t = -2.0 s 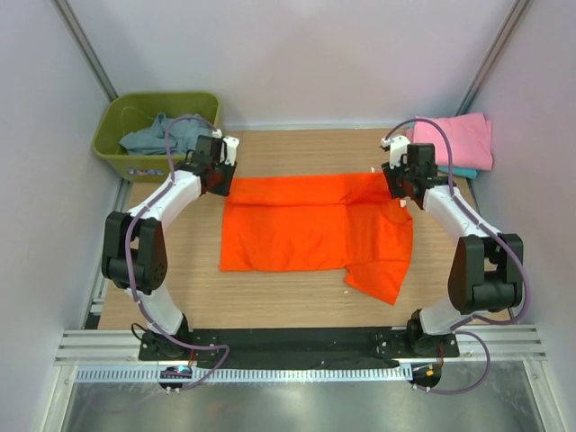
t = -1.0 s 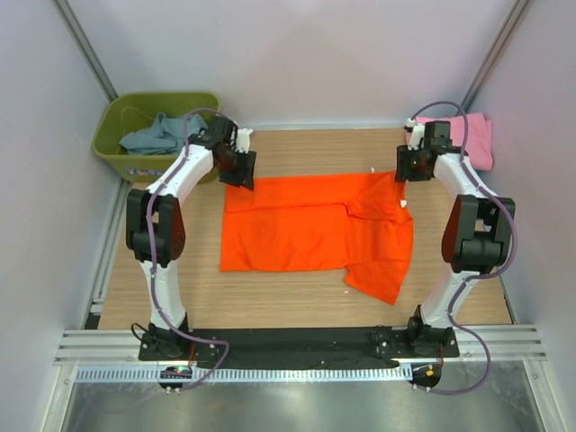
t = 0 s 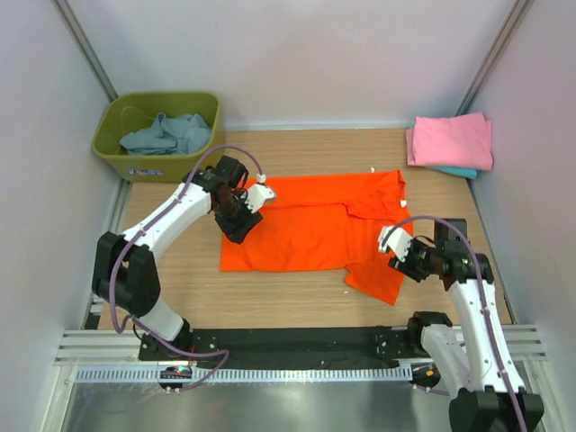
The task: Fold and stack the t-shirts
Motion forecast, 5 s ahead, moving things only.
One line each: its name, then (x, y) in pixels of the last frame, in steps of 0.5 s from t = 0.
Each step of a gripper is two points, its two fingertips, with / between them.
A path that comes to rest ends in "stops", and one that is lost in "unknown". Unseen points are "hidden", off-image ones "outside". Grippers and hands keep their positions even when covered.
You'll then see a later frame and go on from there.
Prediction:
orange t-shirt: (320, 229) (320, 229) (320, 229) (320, 229) (320, 229) (320, 229) (320, 229) (320, 229) (320, 228) (319, 220) (319, 210)
robot's left gripper: (234, 230)/(241, 241) (235, 228)/(244, 237) (234, 231)/(244, 240) (231, 231)/(241, 240) (231, 237)/(241, 245) (216, 247)/(227, 250) (216, 262)/(225, 263) (218, 267)/(226, 268) (224, 270)/(224, 270) (225, 244)/(225, 244) (229, 221)/(229, 221)
robot's right gripper: (399, 267)/(404, 254) (396, 299)/(395, 285) (394, 305)/(390, 292) (392, 311)/(388, 298) (391, 305)/(389, 296) (389, 296)/(389, 296) (390, 294)/(390, 294) (388, 293)/(388, 292) (388, 289)/(388, 288) (391, 250)/(391, 249) (384, 209)/(385, 208)

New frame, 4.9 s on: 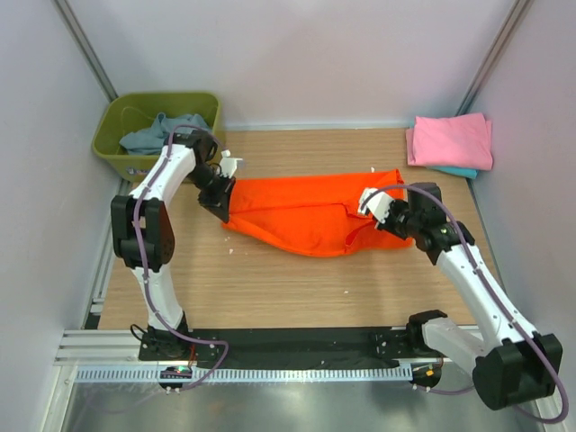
orange t-shirt: (319, 212) (319, 206) (319, 202) (319, 200) (319, 200) (319, 200) (317, 200) (311, 200) (305, 197) stops
robot's left gripper: (228, 222)/(228, 222) (230, 211)/(230, 211) (229, 203)/(229, 203) (229, 198)/(231, 198) (222, 186)/(233, 187) (238, 201)/(248, 202) (245, 210)/(255, 214) (247, 223)/(256, 229) (259, 242)/(266, 250) (272, 220)/(279, 232) (244, 221)/(250, 233)
robot's right gripper: (387, 219)/(387, 218) (385, 177)/(385, 176) (376, 165)/(376, 164) (372, 161)/(373, 160) (378, 144)/(392, 132) (367, 169)/(383, 165) (368, 181)/(382, 179) (360, 183)/(374, 180) (343, 159)/(357, 155) (366, 139)/(383, 138) (365, 185)/(380, 188)

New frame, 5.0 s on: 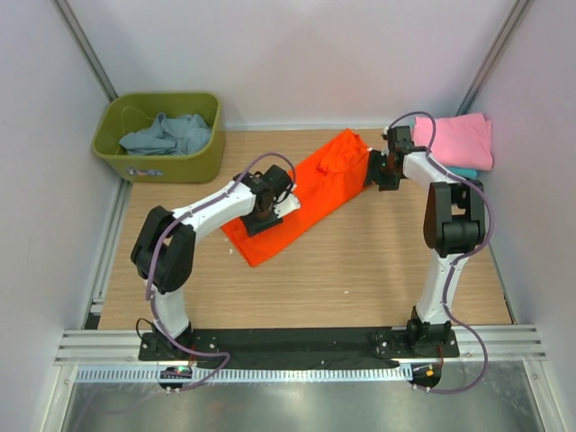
orange t-shirt: (303, 196) (303, 197) (303, 199) (308, 204) (315, 210) stops
robot's left gripper: (244, 221)/(250, 233) (246, 233)/(251, 243) (261, 244)/(265, 255) (291, 256)/(293, 268) (319, 266)/(320, 278) (330, 266)/(331, 279) (332, 259)/(333, 277) (317, 219)/(327, 246) (280, 234)/(301, 246) (269, 293)/(289, 291) (278, 279)/(295, 273)
robot's right gripper: (365, 186)/(380, 189) (363, 182)/(377, 185) (356, 163)/(370, 165) (342, 157)/(356, 158) (336, 154)/(349, 155) (331, 152)/(343, 152) (338, 150)/(352, 150) (384, 137)/(402, 140) (358, 236)/(372, 247) (348, 272)/(360, 285) (344, 268)/(356, 280)

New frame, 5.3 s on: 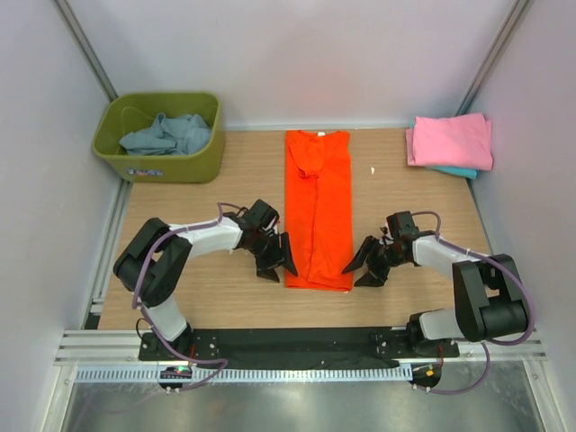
orange t-shirt: (319, 211) (319, 211) (319, 195) (317, 176) stops
robot's left gripper: (280, 280)/(296, 274) (290, 279)/(291, 278) (300, 244)/(300, 244) (289, 187)/(289, 187) (290, 167)/(291, 167) (284, 162)/(298, 156) (272, 203)/(284, 195) (276, 214)/(288, 205) (282, 209)/(287, 205) (285, 209)/(287, 208) (287, 212)/(287, 212)
robot's right gripper: (343, 272)/(355, 283) (346, 279)/(347, 280) (348, 252)/(348, 253) (351, 201)/(352, 201) (345, 170)/(345, 170) (346, 162)/(357, 169) (343, 216)/(353, 227) (340, 209)/(350, 219) (336, 206)/(344, 214) (337, 212)/(344, 220) (345, 215)/(346, 216)

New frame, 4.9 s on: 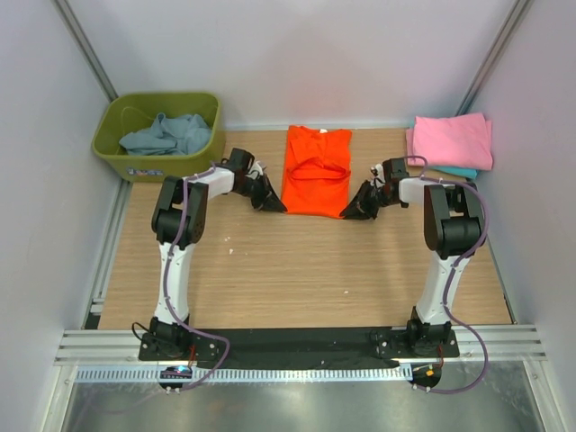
orange t-shirt: (317, 172) (320, 173) (314, 203) (306, 203) (298, 194) (292, 188) (292, 188) (292, 188) (288, 190) stops
robot's left gripper: (286, 210)/(287, 210) (297, 199)/(298, 199) (303, 213)/(303, 213) (286, 216)/(286, 216) (266, 175)/(269, 174) (250, 175)/(265, 171) (249, 189)/(262, 179) (255, 195)/(268, 187) (254, 207)/(270, 200) stops
robot's right gripper: (342, 215)/(344, 217) (359, 195)/(359, 195) (361, 204)/(361, 204) (349, 194)/(349, 194) (325, 152)/(329, 155) (334, 152)/(346, 158) (329, 165)/(339, 171) (321, 175)/(329, 182) (308, 179)/(316, 186) (307, 180)/(313, 186) (303, 187)/(304, 188)

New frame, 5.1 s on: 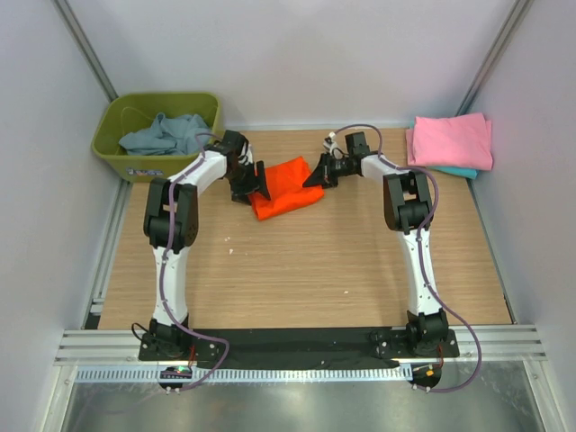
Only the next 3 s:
orange t-shirt: (285, 188) (336, 160) (375, 146) (409, 137) (439, 129) (446, 131) (447, 134)
robot's left gripper: (251, 203)/(269, 198) (246, 172)/(271, 171) (257, 176)/(280, 175) (263, 180)/(287, 179) (271, 183)/(294, 183) (275, 185)/(299, 187) (272, 185)/(297, 189)
robot's right gripper: (304, 187)/(305, 187) (350, 156)/(351, 156) (395, 143)/(395, 143) (442, 125)/(443, 125) (466, 126)/(466, 126) (478, 129)/(479, 129) (472, 125)/(494, 123)

